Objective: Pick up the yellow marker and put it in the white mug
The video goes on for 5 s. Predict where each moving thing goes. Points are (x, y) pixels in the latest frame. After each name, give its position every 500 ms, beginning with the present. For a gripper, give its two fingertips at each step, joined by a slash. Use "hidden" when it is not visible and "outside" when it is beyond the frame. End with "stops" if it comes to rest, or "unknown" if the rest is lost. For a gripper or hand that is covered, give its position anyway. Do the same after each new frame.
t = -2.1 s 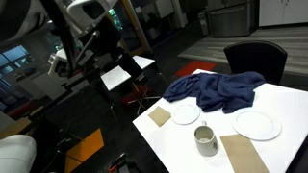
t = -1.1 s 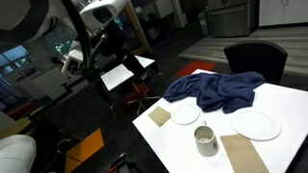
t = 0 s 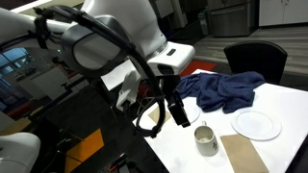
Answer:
gripper: (188, 124)/(180, 103) (213, 142)/(201, 118) (227, 170)/(214, 142) outside/(220, 161) outside/(221, 162) outside/(221, 167) outside/(218, 170) outside outside outside outside

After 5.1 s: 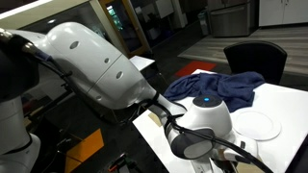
yellow marker: hidden hidden (205, 151) (193, 130) (175, 116) (169, 112) (174, 110) (183, 105) (190, 105) (194, 112) (199, 117)
gripper: outside (228, 167)/(224, 162) (217, 148)/(214, 144) (202, 125)/(199, 123) (180, 110)/(178, 109) (176, 109)/(174, 108) (181, 106)/(179, 105) (191, 99)/(190, 98) (194, 100)/(194, 98) (196, 110)/(198, 108) (200, 115)/(202, 112)

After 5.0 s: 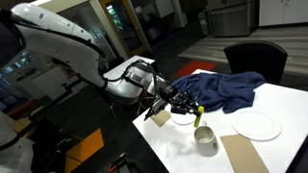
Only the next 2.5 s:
yellow marker: (199, 117) (202, 124) (206, 130) (207, 136) (207, 140) (205, 141)
gripper: (200, 115)/(202, 112) (204, 120)/(206, 117) (208, 129)/(210, 126) (207, 135)/(212, 127) (205, 133)/(212, 121) (200, 116)/(207, 103)

